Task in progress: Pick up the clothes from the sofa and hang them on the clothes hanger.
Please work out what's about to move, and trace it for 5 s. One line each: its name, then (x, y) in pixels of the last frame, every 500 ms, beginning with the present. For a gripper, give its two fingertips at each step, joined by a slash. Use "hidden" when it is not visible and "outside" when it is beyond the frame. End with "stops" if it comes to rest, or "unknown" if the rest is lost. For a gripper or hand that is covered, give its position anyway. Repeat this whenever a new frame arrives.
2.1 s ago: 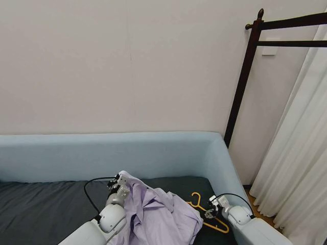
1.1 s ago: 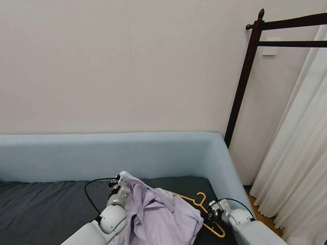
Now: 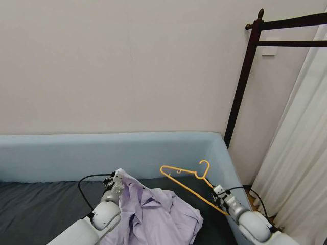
lavender shirt: (153, 216) (152, 217) (152, 217) (153, 217) (152, 215) (149, 211) (148, 209) (147, 208) (145, 208) stops
orange plastic hanger: (196, 184) (188, 200) (173, 205) (176, 198) (168, 190) (161, 177) (160, 170) (162, 169) (158, 169) (158, 167) (157, 165)
robot's left gripper: (115, 173)/(115, 173) (119, 176)/(120, 176) (127, 181)/(127, 181) (134, 183)/(135, 183) (145, 177)/(146, 177) (153, 172)/(154, 172) (146, 178)/(149, 179) (125, 161)/(137, 170) (121, 145)/(129, 161) (133, 152)/(137, 165) (136, 158)/(138, 170)
robot's right gripper: (212, 186)/(211, 187) (205, 202)/(204, 202) (189, 208)/(189, 209) (192, 201)/(192, 201) (183, 191)/(182, 192) (173, 173)/(172, 173) (173, 170)/(173, 170) (181, 169)/(181, 169) (172, 166)/(171, 167) (173, 164)/(172, 165) (172, 162)/(172, 162)

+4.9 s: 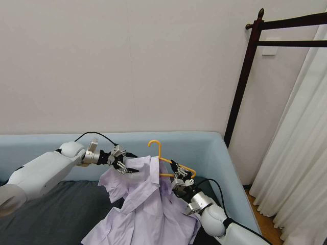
orange plastic hanger: (157, 165) (155, 165) (154, 165) (153, 164) (152, 160) (152, 162) (151, 163) (151, 161) (150, 161) (147, 161) (145, 160)
robot's left gripper: (136, 158)/(137, 171) (139, 161)/(140, 167) (139, 166)/(139, 167) (138, 167)/(138, 168) (136, 167)/(136, 167) (137, 168)/(137, 168) (136, 170)/(136, 170) (136, 168)/(136, 168) (135, 168)/(135, 169) (132, 168)/(132, 168) (131, 167)/(131, 167)
robot's right gripper: (172, 162)/(172, 163) (171, 161)/(170, 162) (169, 161)/(169, 161) (169, 160)/(168, 162) (190, 179)/(178, 187) (185, 196)/(170, 206) (173, 192)/(158, 201) (169, 192)/(156, 196) (163, 190)/(159, 191) (167, 188)/(167, 188) (179, 173)/(179, 173)

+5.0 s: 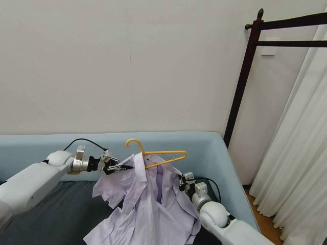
lavender shirt: (145, 204) (148, 201) (149, 197) (149, 194) (151, 181) (158, 158) (165, 145) (171, 149) (177, 152) (180, 155) (181, 157)
orange plastic hanger: (145, 160) (143, 160) (140, 162) (141, 157) (150, 140) (158, 118) (168, 110) (174, 111) (179, 113) (183, 114) (185, 116)
robot's left gripper: (131, 167)/(131, 167) (130, 167)/(130, 167) (127, 169)/(127, 169) (126, 163)/(126, 164) (136, 146)/(136, 147) (142, 121)/(142, 121) (148, 117)/(148, 117) (146, 115)/(146, 116) (157, 122)/(157, 123) (163, 121)/(163, 121) (164, 124)/(164, 125)
robot's right gripper: (179, 173)/(179, 173) (183, 161)/(182, 161) (184, 150)/(184, 150) (184, 146)/(184, 146) (173, 138)/(173, 138) (175, 132)/(175, 132) (170, 133)/(170, 133) (187, 136)/(181, 141) (216, 119)/(194, 128) (219, 117)/(201, 123) (210, 122)/(205, 124)

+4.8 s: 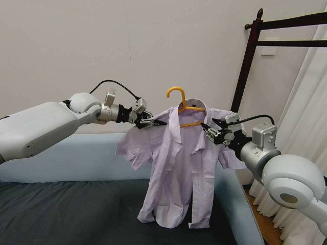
lavender shirt: (181, 156) (182, 158) (182, 160) (181, 162) (185, 163) (191, 169) (193, 175) (195, 179) (194, 178) (194, 178) (201, 166)
orange plastic hanger: (185, 115) (185, 117) (185, 119) (183, 119) (185, 121) (189, 129) (193, 136) (196, 140) (196, 139) (196, 138) (205, 125)
robot's left gripper: (164, 123)/(164, 123) (165, 125)/(165, 125) (167, 129)/(167, 129) (164, 126)/(164, 126) (166, 126)/(166, 127) (167, 136)/(167, 136) (173, 140)/(173, 140) (173, 143)/(173, 143) (172, 145)/(172, 145) (173, 136)/(173, 142) (164, 118)/(167, 135)
robot's right gripper: (213, 120)/(203, 123) (208, 122)/(208, 122) (198, 122)/(198, 122) (211, 123)/(203, 129) (249, 98)/(233, 113) (237, 120)/(226, 137) (232, 129)/(221, 147) (222, 139)/(217, 149) (220, 146)/(219, 148) (223, 143)/(221, 145) (232, 131)/(231, 133)

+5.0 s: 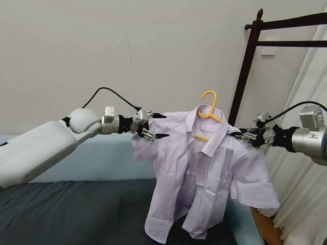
lavender shirt: (201, 166) (208, 159) (217, 153) (220, 152) (223, 151) (226, 150) (231, 149) (236, 145) (244, 144) (249, 148) (254, 152)
orange plastic hanger: (205, 125) (206, 116) (212, 108) (214, 106) (217, 104) (220, 102) (225, 101) (236, 96) (247, 94) (260, 94) (273, 94)
robot's left gripper: (164, 118)/(167, 135) (163, 106)/(175, 123) (175, 112)/(193, 121) (189, 112)/(204, 117) (196, 115)/(201, 116) (198, 117)/(198, 117) (195, 119)/(197, 119) (167, 133)/(181, 138) (139, 150)/(159, 156) (133, 157)/(154, 162) (132, 162)/(153, 166)
robot's right gripper: (232, 131)/(231, 133) (234, 123)/(232, 124) (240, 116)/(238, 117) (242, 115)/(240, 116) (245, 112)/(243, 114) (250, 110)/(248, 111) (250, 109)/(248, 111) (271, 102)/(269, 103) (271, 107)/(269, 109) (302, 111)/(299, 112) (297, 102)/(295, 103)

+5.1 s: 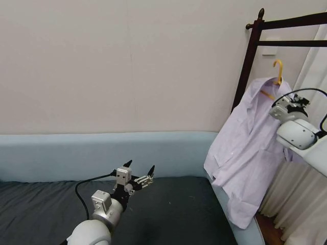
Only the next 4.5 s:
lavender shirt: (254, 149) (256, 131) (258, 120) (255, 118) (252, 121) (252, 123) (251, 124) stops
orange plastic hanger: (272, 90) (273, 74) (273, 65) (268, 61) (269, 60) (271, 64) (268, 65) (266, 66) stops
robot's left gripper: (132, 163)/(152, 167) (129, 168)/(149, 173) (128, 169)/(149, 173) (129, 172)/(150, 176) (127, 170)/(148, 174) (129, 170)/(150, 174) (129, 173)/(150, 177) (128, 175)/(149, 180) (122, 180)/(143, 182) (99, 188)/(121, 185)
robot's right gripper: (295, 94)/(293, 96) (295, 74)/(294, 75) (295, 69)/(294, 70) (286, 68)/(285, 69) (283, 71)/(281, 72) (283, 75)/(281, 76) (284, 69)/(272, 73) (280, 69)/(255, 78) (251, 99)/(227, 104) (233, 154)/(212, 158)

